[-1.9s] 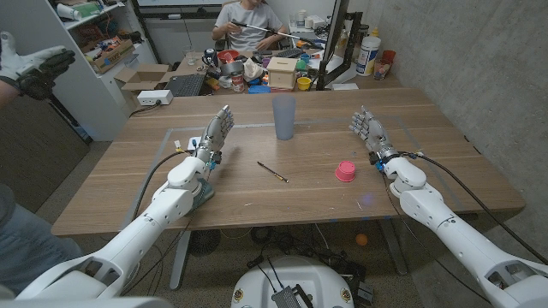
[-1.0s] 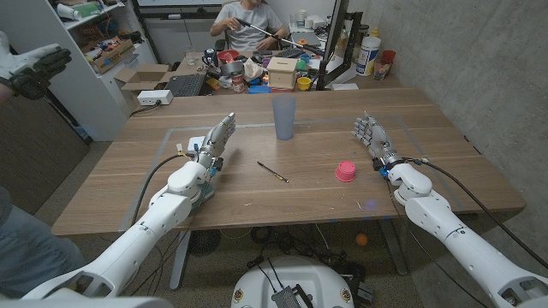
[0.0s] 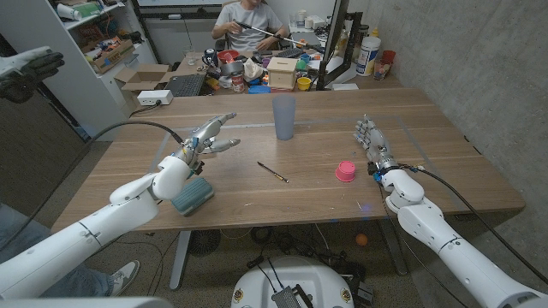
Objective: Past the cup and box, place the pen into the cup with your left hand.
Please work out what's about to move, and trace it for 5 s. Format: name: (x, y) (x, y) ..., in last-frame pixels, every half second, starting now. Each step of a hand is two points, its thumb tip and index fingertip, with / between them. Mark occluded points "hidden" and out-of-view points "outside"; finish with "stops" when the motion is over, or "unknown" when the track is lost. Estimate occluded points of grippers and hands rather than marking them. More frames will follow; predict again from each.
long black and silver grabber stick: (277, 34) (277, 33) (273, 32) (271, 25) (272, 29) stops
left robot hand: (240, 141)/(235, 114) (239, 149)/(249, 123) (251, 157)/(267, 139) (268, 174)/(280, 156) (269, 175)/(281, 160) (271, 177)/(283, 165) (276, 177)/(285, 168) (280, 177)/(286, 170) (282, 177)/(288, 174) (281, 176)/(285, 174) (280, 176)/(283, 173)
right robot hand: (365, 115)/(357, 122) (360, 117)/(354, 124) (362, 119)/(355, 126) (366, 119)/(359, 126) (368, 120)/(360, 127) (369, 121)/(361, 129) (370, 121)/(362, 129) (370, 119)/(362, 127) (369, 116)/(361, 124) (371, 115)/(362, 123) (375, 112)/(367, 120)
bare human hand on the right: (259, 43)/(257, 49) (259, 43)/(257, 49) (259, 42)/(257, 48) (263, 38)/(259, 43) stops

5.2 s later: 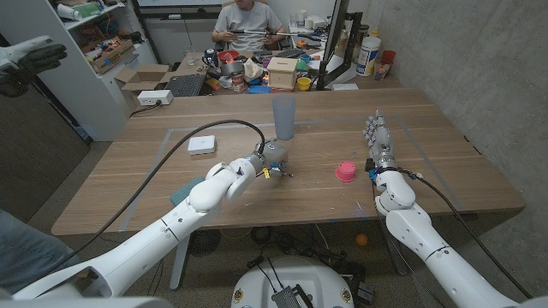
black and yellow pen: (276, 171) (280, 172) (284, 172) (286, 162) (288, 153) (290, 131) (291, 103) (291, 86) (293, 87) (290, 95) (286, 101)
left robot hand: (280, 175)/(283, 172) (283, 175)/(287, 172) (287, 175)/(291, 172) (289, 166)/(294, 162) (291, 157)/(296, 153) (293, 134)/(298, 131) (293, 106)/(298, 102) (291, 86)/(295, 82) (289, 84)/(295, 82) (287, 90)/(292, 85) (289, 92)/(287, 86)
right robot hand: (378, 110)/(370, 118) (381, 110)/(373, 117) (384, 109)/(376, 117) (386, 107)/(378, 115) (387, 107)/(378, 115) (386, 107)/(378, 115) (383, 107)/(375, 115) (381, 107)/(374, 115) (384, 107)/(377, 115) (388, 110)/(381, 118) (392, 115)/(384, 123)
gloved human hand: (0, 48)/(50, 38) (0, 48)/(48, 37) (0, 47)/(47, 36) (0, 46)/(47, 35) (0, 46)/(46, 34) (0, 47)/(46, 36) (0, 47)/(48, 37) (0, 41)/(51, 35) (1, 27)/(60, 40) (7, 30)/(67, 47) (8, 31)/(68, 49)

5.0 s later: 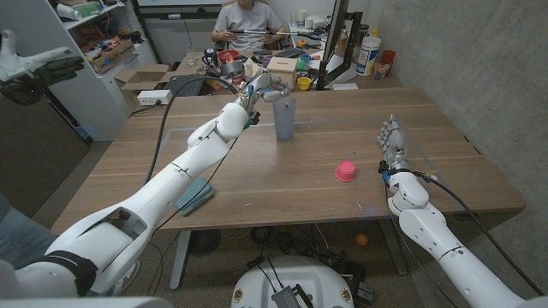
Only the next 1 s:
left robot hand: (289, 92)/(287, 86) (290, 76)/(286, 72) (286, 58)/(285, 47)
right robot hand: (392, 115)/(384, 123) (396, 115)/(388, 121) (407, 96)/(396, 98)
gloved human hand: (8, 31)/(68, 49) (0, 46)/(42, 28) outside

